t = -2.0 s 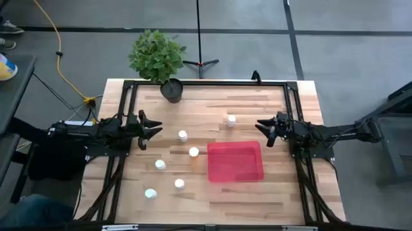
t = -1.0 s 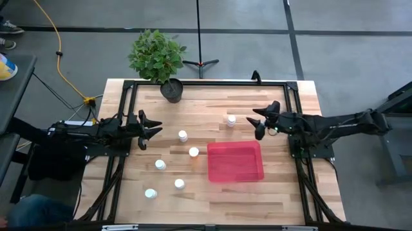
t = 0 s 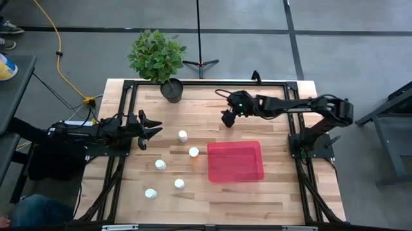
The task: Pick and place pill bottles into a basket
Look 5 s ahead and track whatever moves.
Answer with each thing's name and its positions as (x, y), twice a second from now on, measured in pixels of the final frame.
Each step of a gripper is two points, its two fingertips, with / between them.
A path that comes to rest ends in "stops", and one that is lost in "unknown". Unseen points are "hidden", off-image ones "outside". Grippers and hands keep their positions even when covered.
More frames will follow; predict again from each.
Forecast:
white pill bottle: hidden (231, 121) (231, 121) (231, 121) (231, 121) (231, 120) (230, 120) (230, 119) (229, 117) (227, 115) (224, 113)
robot's right gripper: (221, 113)/(227, 106) (226, 122)/(229, 114) (230, 124)/(230, 115) (229, 126)/(230, 117) (229, 125)/(230, 116) (229, 124)/(230, 117) (229, 122)/(230, 116) (229, 122)/(231, 116) (227, 118)/(228, 112) (221, 114)/(222, 108) (222, 117)/(223, 111)

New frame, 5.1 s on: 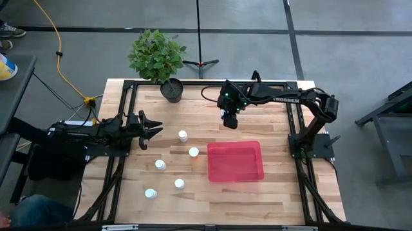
white pill bottle: (224, 113) (223, 117) (223, 121) (222, 126) (222, 138) (224, 147) (235, 145) (246, 143) (250, 142) (252, 141) (250, 146)
robot's right gripper: (222, 117)/(223, 112) (222, 117)/(223, 112) (222, 123)/(222, 117) (220, 130)/(220, 124) (221, 142)/(220, 136) (221, 148)/(220, 141) (228, 147)/(227, 141) (243, 144)/(243, 138) (251, 142)/(252, 136) (250, 142)/(251, 136) (248, 147)/(250, 142)

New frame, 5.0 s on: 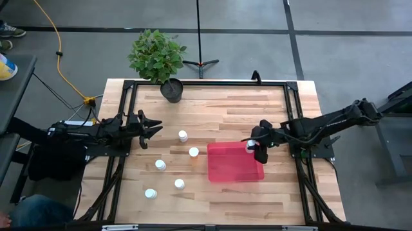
robot's right gripper: (248, 147)/(250, 142) (248, 145)/(249, 139) (246, 149)/(248, 143) (248, 149)/(249, 144) (245, 152)/(246, 146) (245, 154)/(247, 147) (245, 154)/(248, 147) (242, 157)/(244, 147) (238, 150)/(240, 140) (244, 135)/(244, 130) (258, 127)/(258, 127)

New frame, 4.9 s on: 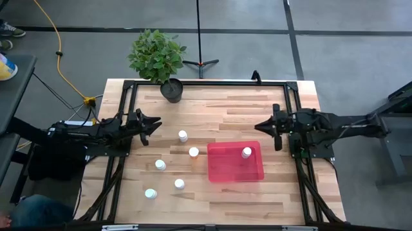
robot's left gripper: (161, 118)/(162, 123) (161, 118)/(162, 123) (161, 118)/(162, 123) (161, 118)/(162, 123) (161, 120)/(163, 125) (161, 117)/(162, 126) (159, 110)/(162, 121) (169, 114)/(171, 125) (176, 117)/(179, 127) (179, 120)/(183, 131) (181, 121)/(186, 136)

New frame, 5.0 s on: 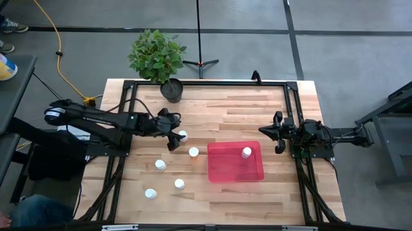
robot's left gripper: (181, 121)/(186, 136) (182, 126)/(187, 140) (182, 128)/(187, 142) (182, 129)/(187, 142) (182, 127)/(187, 141) (182, 128)/(186, 142) (183, 130)/(186, 141) (183, 130)/(186, 140) (183, 131)/(185, 139) (185, 133)/(186, 140) (189, 130)/(191, 138)

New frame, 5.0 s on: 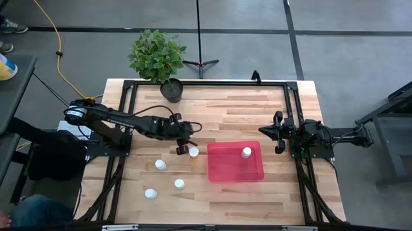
white pill bottle: hidden (194, 133) (205, 133) (215, 132) (221, 139) (218, 144) (215, 150) stops
robot's left gripper: (189, 130)/(191, 138) (195, 128)/(197, 137) (206, 128)/(207, 136) (214, 126)/(216, 135) (220, 134)/(222, 142) (220, 144)/(221, 152) (215, 145)/(216, 153) (215, 146)/(216, 154) (215, 147)/(216, 155) (215, 145)/(216, 155) (216, 144)/(218, 155)

